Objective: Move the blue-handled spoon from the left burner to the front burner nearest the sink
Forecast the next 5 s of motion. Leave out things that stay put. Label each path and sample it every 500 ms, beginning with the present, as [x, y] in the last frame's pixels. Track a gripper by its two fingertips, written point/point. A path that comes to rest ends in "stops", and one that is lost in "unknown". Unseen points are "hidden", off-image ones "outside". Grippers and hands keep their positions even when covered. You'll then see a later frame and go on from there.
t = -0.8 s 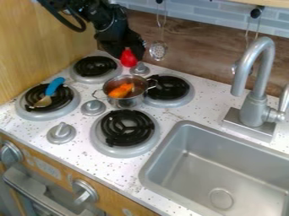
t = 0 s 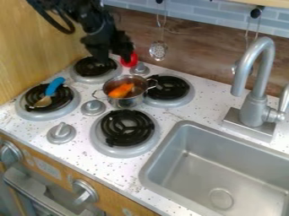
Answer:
blue-handled spoon: [50, 92] [50, 92] [50, 92] [50, 92] [50, 92] [50, 92] [48, 83] [46, 70] [74, 83] [106, 101] [117, 117]
black robot gripper: [104, 64]/[127, 62] [61, 68]/[85, 66] [36, 75]/[60, 73] [38, 86]/[61, 84] [41, 92]/[61, 91] [46, 91]/[59, 92] [45, 80]/[58, 82] [43, 67]/[57, 69] [73, 78]/[85, 83] [107, 95]/[117, 102] [119, 110]/[130, 117]

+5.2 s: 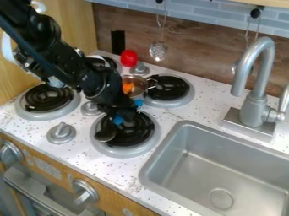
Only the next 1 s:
black robot gripper: [120, 115]/[131, 122] [121, 118]/[132, 125] [112, 118]/[135, 128]

